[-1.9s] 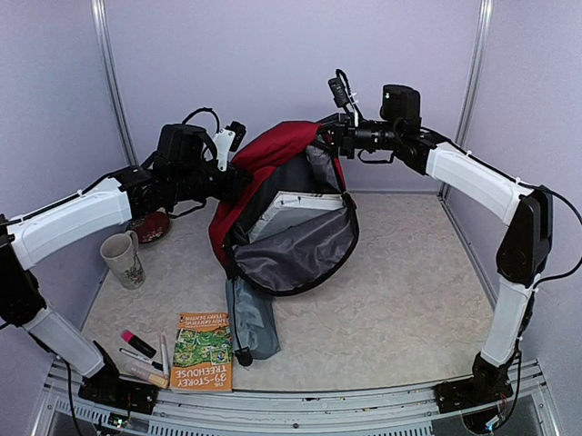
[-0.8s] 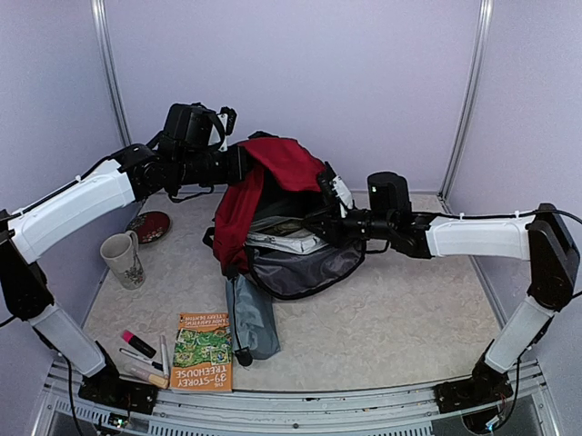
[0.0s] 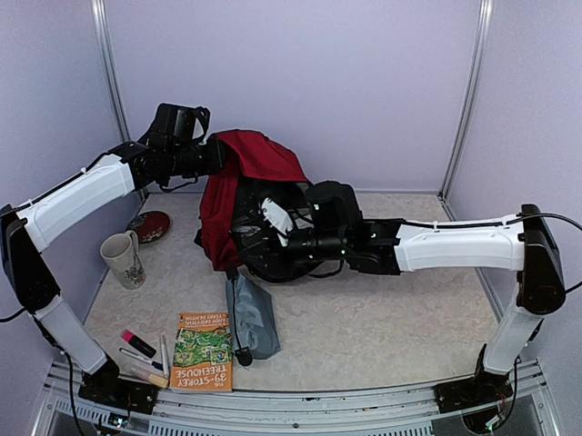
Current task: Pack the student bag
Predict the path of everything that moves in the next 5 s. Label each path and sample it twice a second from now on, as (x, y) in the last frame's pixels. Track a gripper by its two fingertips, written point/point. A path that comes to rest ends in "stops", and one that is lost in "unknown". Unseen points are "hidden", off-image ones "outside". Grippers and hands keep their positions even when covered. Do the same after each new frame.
red backpack: (256, 206) (236, 212) (222, 215) stops
orange Treehouse paperback: (202, 352) (202, 352) (202, 352) (207, 350) (207, 350) (208, 347) (207, 340) (206, 334) (207, 331) (216, 325) (248, 332)
gray-blue pencil pouch: (251, 318) (251, 318) (251, 318) (258, 312) (269, 305) (276, 301) (275, 300) (275, 300) (276, 302) (274, 300) (273, 297)
white book with dark cover picture: (259, 231) (241, 229) (227, 227) stops
robot's left gripper: (223, 158)/(225, 157) (188, 170)/(190, 170) (184, 173)/(186, 173) (185, 175)/(187, 174) (184, 174)/(186, 174) (185, 175)/(187, 174) stops
robot's right gripper: (239, 258)/(244, 247) (186, 364)/(190, 328) (204, 388)/(205, 353) (233, 378)/(238, 349) (264, 361)/(271, 333) (232, 389)/(236, 350) (255, 349)/(267, 326) (208, 384)/(216, 348) (200, 376)/(207, 344) (222, 352)/(222, 352) (260, 356)/(260, 356)

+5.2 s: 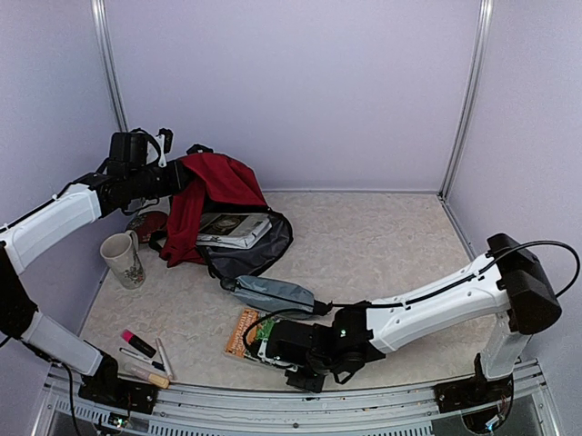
red backpack: (225, 217) (229, 222) (239, 232) (243, 240) stops
orange Treehouse paperback: (272, 342) (278, 344) (278, 344) (278, 344) (278, 344) (278, 345) (274, 347) (274, 346) (276, 343) (278, 336) (286, 340)
white book with dark cover picture: (229, 229) (234, 232) (245, 238) (252, 245) hidden hidden hidden hidden hidden hidden hidden
robot's left gripper: (190, 177)/(192, 176) (195, 179)/(196, 178) (216, 191)/(221, 191) (215, 230)/(252, 238) (196, 328)/(224, 332) (236, 336)/(257, 338) (238, 341)/(256, 345) (236, 353)/(253, 360) (233, 356)/(249, 367) (231, 331)/(244, 356) (227, 327)/(249, 349)
robot's right gripper: (293, 373)/(295, 366) (311, 365)/(333, 351) (316, 351)/(336, 352) (313, 351)/(334, 351) (315, 353)/(335, 353) (307, 353)/(327, 355) (299, 359)/(315, 357) (301, 339)/(312, 339) (308, 333)/(311, 333) (318, 332)/(320, 331) (330, 332)/(331, 331)

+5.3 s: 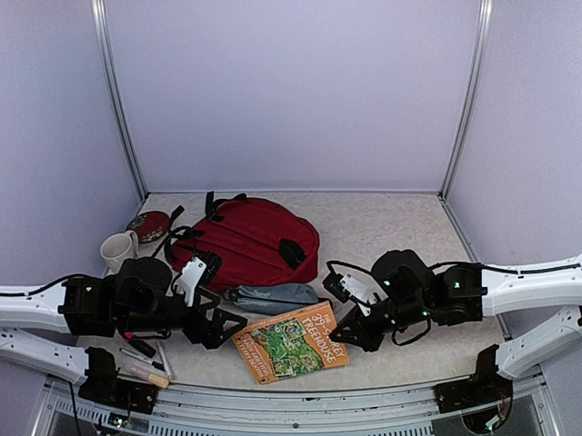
red backpack: (245, 243) (245, 243) (245, 243) (245, 243) (245, 243) (245, 243) (245, 243) (246, 240) (254, 233) (275, 226) (277, 224)
orange Treehouse paperback: (290, 342) (292, 346) (284, 333) (278, 329) (279, 333) (332, 259) (385, 213) (372, 233) (343, 241) (319, 236) (318, 258)
white book with dark cover picture: hidden hidden hidden hidden hidden hidden hidden hidden (269, 248) (274, 254) (277, 260)
robot's left gripper: (220, 302)/(246, 324) (257, 323)/(277, 352) (261, 336)/(265, 343) (254, 331)/(257, 339) (253, 341)/(255, 350) (248, 223)/(276, 249) (286, 243)/(316, 265) (284, 256)/(286, 258) (262, 162)/(264, 163) (281, 169)/(282, 170) (289, 169)/(291, 170)
robot's right gripper: (332, 335)/(333, 334) (330, 337)/(331, 335) (326, 338)/(339, 314) (319, 329)/(329, 292) (299, 328)/(299, 324) (361, 233)/(363, 231) (405, 217)/(410, 216) (400, 231)/(405, 230) (362, 237)/(366, 238) (337, 234)/(340, 237) (344, 265)/(346, 270)

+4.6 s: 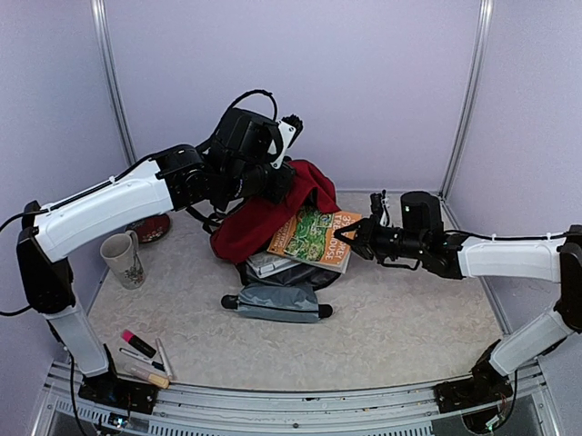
red backpack: (277, 225) (277, 224) (286, 228) (285, 225) (285, 226) (285, 226) (285, 226) (289, 234) (289, 235) (287, 228) (287, 228)
orange Treehouse paperback: (316, 235) (318, 261) (293, 243) (288, 243) (287, 243) (287, 243) (287, 243) (289, 254) (290, 255) (284, 251) (284, 253)
gray-blue pencil pouch: (276, 303) (276, 303) (277, 305) (277, 304) (281, 298) (284, 292) (287, 279) (290, 259) (294, 236) (296, 226) (296, 228)
white book with dark cover picture: (275, 254) (277, 261) (285, 260) (283, 260) (283, 260) (283, 260) (283, 260) (288, 267) stops
robot's left gripper: (283, 171)/(285, 172) (290, 170)/(292, 171) (297, 171)/(299, 172) (280, 167)/(282, 168) (281, 168)/(283, 169) (281, 169)/(283, 170) (282, 169)/(284, 170) (295, 179)/(296, 180) (303, 189)/(304, 190) (276, 162)/(278, 162) (274, 158)/(276, 158)
robot's right gripper: (337, 234)/(339, 237) (341, 262)/(343, 267) (298, 231)/(303, 246) (286, 249)/(311, 257) (275, 329)/(292, 295) (297, 300)/(297, 300) (314, 268)/(314, 268) (309, 244)/(309, 244) (317, 220)/(317, 220) (311, 250)/(329, 217) (338, 245)/(358, 220)

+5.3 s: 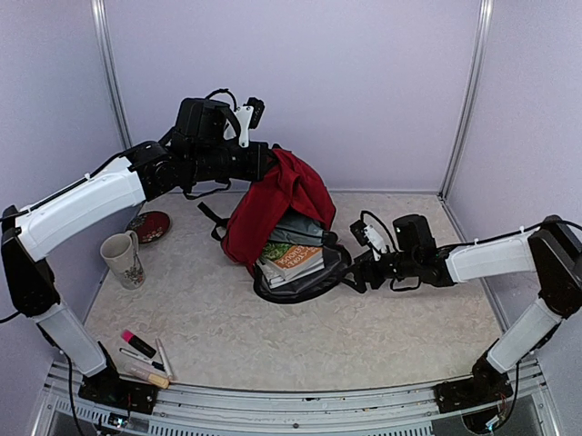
red backpack: (286, 228) (283, 227) (282, 205) (300, 243) (295, 242) (288, 243) (288, 243) (289, 241) (288, 239) (286, 238) (283, 235)
orange Treehouse paperback: (284, 255) (282, 256) (283, 252) (304, 272) (296, 271) (296, 271) (296, 271) (296, 269) hidden hidden hidden
gray-blue pencil pouch: (296, 230) (292, 233) (285, 229) (293, 247) (283, 245) (283, 245) (283, 245) (283, 242) stops
white book with dark cover picture: (287, 265) (285, 267) hidden (321, 269) (317, 260) (316, 262) (317, 260) (319, 255) (318, 253) stops
robot's left gripper: (275, 158)/(276, 158) (274, 158)/(276, 159) (236, 117)/(238, 117) (277, 171)/(278, 172) (245, 166)/(246, 165) (233, 165)/(235, 164) (234, 164)/(236, 163) (238, 164)/(240, 163) (242, 164)/(244, 163) (243, 164)/(245, 164) (241, 154)/(274, 152)
robot's right gripper: (336, 278)/(354, 262) (326, 273)/(326, 273) (355, 167)/(355, 167) (342, 197)/(348, 203) (361, 177)/(377, 178) (302, 254)/(316, 239) (303, 314)/(314, 305) (306, 290)/(316, 284) (297, 280)/(301, 278) (293, 278)/(293, 278) (297, 267)/(297, 267)

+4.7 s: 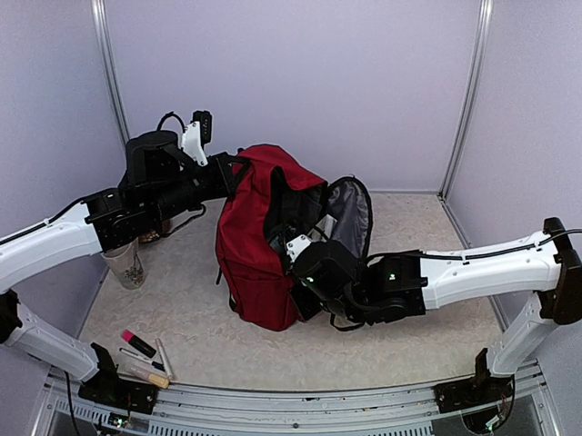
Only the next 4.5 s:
red backpack: (286, 237) (281, 234) (276, 230) (269, 227) (262, 225) (260, 220) (260, 215) (266, 220) (270, 226) (269, 233)
robot's left gripper: (245, 163)/(247, 162) (232, 149)/(268, 151) (164, 160)/(187, 160) (228, 279)/(267, 303) (248, 262)/(287, 284) (258, 254)/(268, 258) (253, 268)/(255, 269) (234, 278)/(236, 279) (231, 221)/(266, 244) (246, 192)/(259, 198)
robot's right gripper: (295, 278)/(295, 278) (298, 264)/(298, 264) (296, 263)/(296, 263) (284, 251)/(284, 251) (273, 248)/(273, 248) (269, 238)/(269, 238) (283, 194)/(283, 194) (300, 143)/(300, 143) (278, 143)/(278, 143) (274, 158)/(274, 158)

